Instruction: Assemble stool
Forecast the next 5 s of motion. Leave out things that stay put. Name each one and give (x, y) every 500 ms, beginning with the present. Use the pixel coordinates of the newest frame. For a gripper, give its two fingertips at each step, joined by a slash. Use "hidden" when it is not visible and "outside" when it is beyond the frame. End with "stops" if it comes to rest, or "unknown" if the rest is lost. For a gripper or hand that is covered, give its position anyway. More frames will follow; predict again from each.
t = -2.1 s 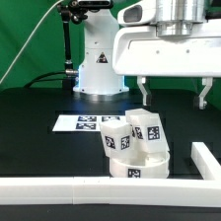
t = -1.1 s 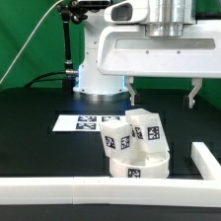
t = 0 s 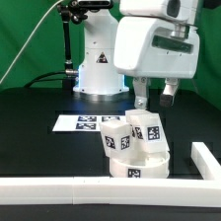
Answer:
white stool leg with markers: (150, 136) (150, 136) (150, 136) (150, 136) (149, 137) (146, 138) (139, 137) (132, 137) (126, 139) (119, 139) (115, 141)
white stool leg with markers: (118, 142) (118, 142) (118, 142) (118, 142) (117, 142) (115, 141) (111, 139) (106, 137) (105, 135) (105, 134) (103, 134)
white stool leg with markers: (139, 131) (139, 131) (139, 131) (139, 131) (140, 131) (141, 131) (143, 132) (145, 132) (147, 138) (146, 139) (144, 141)
round white stool seat: (139, 165) (139, 165) (139, 165) (139, 165) (139, 165) (137, 164) (132, 163) (127, 162) (124, 164) (121, 164) (118, 165)
gripper: (144, 108)/(165, 105) (145, 108)/(151, 105) (160, 114)/(147, 107) (155, 123)/(143, 113) (152, 120)/(147, 115) (150, 120)/(147, 116) (137, 119)/(147, 116) (132, 118)/(148, 119) (122, 118)/(143, 123) (117, 118)/(138, 124) (115, 119)/(131, 127)

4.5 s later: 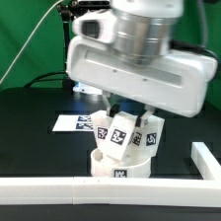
white stool leg with markers: (119, 139) (115, 141) (115, 143) (118, 144) (119, 146) stops
white stool leg with markers: (146, 139) (144, 141) (142, 143) (145, 144) stops
round white stool seat: (121, 164) (118, 165) (115, 167) (117, 169) stops
gripper: (117, 118)/(138, 124) (115, 119)/(131, 127) (115, 122)/(125, 129) (120, 124)/(123, 127) (124, 117)/(127, 123) (125, 111)/(129, 115) (115, 108)/(144, 109) (103, 109)/(145, 109) (109, 117)/(152, 116) (105, 117)/(140, 115) (114, 122)/(133, 116)

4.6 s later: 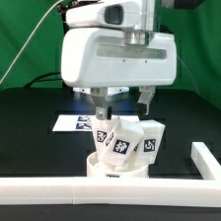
white stool leg with markers: (119, 146) (119, 146) (119, 146) (119, 146) (112, 145) (101, 142) (93, 141) (90, 140) (96, 141) (103, 142) (108, 143)
white stool leg with markers: (105, 136) (105, 136) (105, 136) (105, 136) (105, 136) (110, 134) (114, 133) (118, 134) (128, 135) (137, 137) (143, 137)
white stool leg with markers: (146, 145) (146, 145) (146, 145) (146, 145) (141, 145) (131, 146) (122, 148) (119, 149) (129, 151) (140, 153) (148, 154)
round white stool seat: (118, 169) (118, 169) (118, 169) (117, 169) (114, 167) (108, 164) (105, 165) (107, 166) (116, 167) (126, 169) (133, 170)
gripper: (106, 118)/(138, 115) (113, 122)/(130, 116) (120, 128)/(123, 118) (122, 136)/(122, 124) (119, 133)/(120, 127) (90, 130)/(100, 121) (81, 127)/(99, 122) (74, 121)/(96, 121) (88, 117)/(109, 121) (94, 123)/(112, 126) (106, 124)/(119, 127)

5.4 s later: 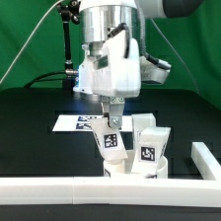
white stool leg with markers: (110, 143) (114, 143) (117, 143) stops
white stool leg with markers: (143, 136) (148, 138) (152, 139) (155, 139) stops
white stool leg with markers: (151, 153) (153, 155) (155, 156) stops
round white stool seat: (135, 170) (137, 171) (140, 171) stops
gripper: (110, 124)/(115, 127) (121, 125)/(117, 127) (127, 125)/(118, 128) (129, 122)/(115, 126) (130, 115)/(118, 118) (115, 112)/(135, 112) (106, 113)/(140, 111) (97, 112)/(142, 111) (89, 112)/(131, 109) (99, 113)/(140, 106) (105, 118)/(137, 107)

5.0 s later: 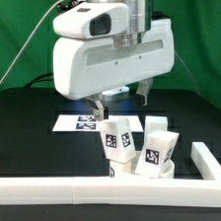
white stool leg with markers: (117, 143) (117, 143) (117, 143) (116, 143) (113, 144) (113, 144) (117, 145) (121, 146) (118, 146) (121, 147) (120, 148)
white stool leg with markers: (155, 139) (155, 139) (155, 139) (154, 139) (147, 138) (146, 138) (146, 138) (147, 139) (143, 138) (144, 139) (145, 138)
white stool leg with markers: (156, 156) (156, 156) (156, 156) (156, 156) (155, 155) (154, 155) (156, 155) (161, 155) (155, 154) stops
round white stool seat: (142, 171) (142, 171) (142, 171) (141, 171) (137, 171) (136, 171) (137, 171) (140, 171) (136, 171) stops
gripper: (105, 118)/(137, 107) (100, 121)/(124, 109) (97, 124)/(123, 113) (105, 131)/(133, 120) (108, 129)/(123, 123) (106, 129)/(124, 124) (106, 127)/(129, 127) (110, 126)/(132, 129) (110, 126)/(121, 131) (115, 127)/(117, 132) (119, 128)/(112, 133)

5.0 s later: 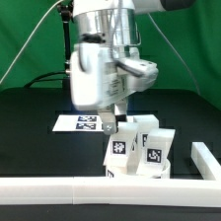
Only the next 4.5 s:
white stool leg with markers: (120, 148) (119, 150) (126, 149) (128, 149) stops
white stool leg with markers: (145, 138) (144, 138) (152, 139) (154, 139) stops
white stool leg with markers: (155, 154) (154, 154) (162, 155) stops
round white stool seat: (138, 171) (136, 171) (143, 171) (145, 171) stops
gripper: (119, 128)/(112, 133) (124, 130)/(107, 133) (132, 129)/(110, 134) (139, 121)/(115, 128) (130, 119)/(131, 127) (120, 119)/(143, 124) (109, 123)/(149, 123) (100, 124)/(144, 121) (101, 126)/(140, 120) (102, 130)/(136, 121)

